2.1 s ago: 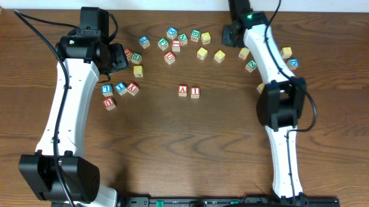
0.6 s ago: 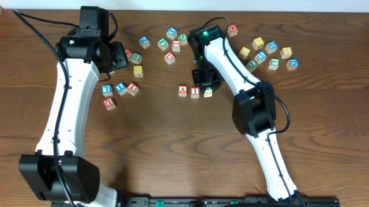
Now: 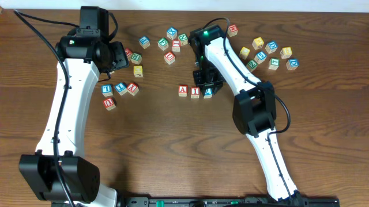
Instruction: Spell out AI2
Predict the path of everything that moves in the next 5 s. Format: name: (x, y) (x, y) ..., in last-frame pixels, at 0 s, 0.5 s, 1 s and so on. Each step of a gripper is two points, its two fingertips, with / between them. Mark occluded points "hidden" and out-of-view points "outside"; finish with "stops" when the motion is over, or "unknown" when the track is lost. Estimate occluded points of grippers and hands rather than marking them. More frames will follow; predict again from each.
robot's left gripper: (101, 64)/(121, 59) (102, 66)/(121, 61) (133, 77)/(134, 77) (152, 84)/(153, 84) (157, 92)/(158, 92) (165, 92)/(166, 92) (172, 93)/(173, 93) (173, 90)/(174, 90) (177, 81)/(177, 81) (182, 83)/(183, 83) (181, 77)/(181, 78)
robot's right gripper: (206, 94)/(214, 93) (213, 69)/(224, 67) (228, 70)/(228, 70) (226, 87)/(226, 87) (218, 92)/(218, 92) (214, 92)/(214, 92) (211, 94)/(211, 94) stops

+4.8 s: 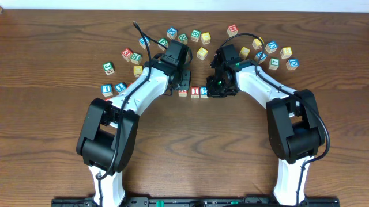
robot's left gripper: (180, 80)/(181, 80) (181, 76)/(182, 76) (180, 82)/(181, 82) (178, 81)/(179, 81) (158, 77)/(159, 77) (168, 92)/(169, 92) (176, 91)/(176, 91) (182, 92)/(183, 92) stops

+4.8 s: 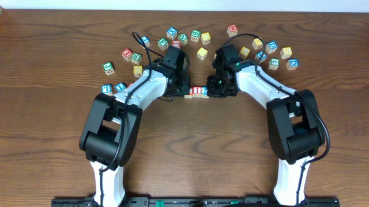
robot's left gripper: (182, 89)/(183, 90) (180, 89)/(181, 89) (167, 73)/(168, 73) (146, 70)/(147, 69) (143, 71)/(144, 71) stops
robot's right gripper: (211, 93)/(211, 93) (215, 91)/(215, 91) (207, 77)/(207, 77) (197, 80)/(197, 80) (197, 82)/(197, 82) (196, 84)/(196, 84) (196, 84)/(196, 84) (197, 84)/(197, 84) (202, 80)/(202, 80) (200, 74)/(200, 74) (201, 74)/(201, 74)

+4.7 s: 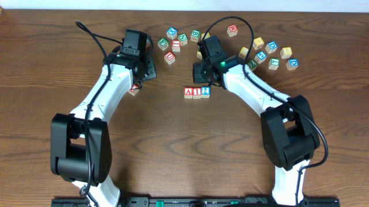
robot's right gripper: (200, 74)/(200, 74) (201, 74)/(201, 74) (200, 75)/(200, 75) (200, 75)/(200, 75) (200, 75)/(200, 75) (200, 75)/(200, 75) (200, 77)/(200, 77) (201, 77)/(201, 77) (203, 78)/(203, 78) (204, 81)/(204, 81) (204, 85)/(204, 85)

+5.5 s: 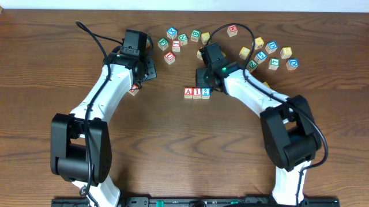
robot's right gripper: (204, 78)/(204, 78) (215, 84)/(215, 84) (214, 89)/(214, 89) (212, 89)/(212, 89) (212, 89)/(212, 89) (213, 89)/(213, 89) (213, 90)/(213, 90) (213, 89)/(213, 89) stops

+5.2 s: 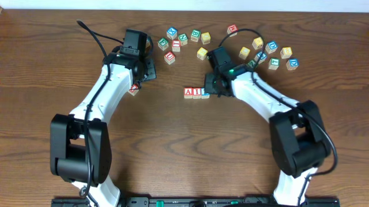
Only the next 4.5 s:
robot's left gripper: (143, 72)/(144, 72) (127, 49)/(128, 49) (103, 64)/(137, 61) stops
robot's right gripper: (215, 85)/(215, 85) (232, 67)/(233, 67) (251, 72)/(285, 74) (275, 97)/(314, 98) (274, 113)/(312, 115) (288, 102)/(327, 108) (276, 104)/(312, 101) (263, 115)/(295, 111) (260, 119)/(290, 115) (260, 119)/(290, 115)

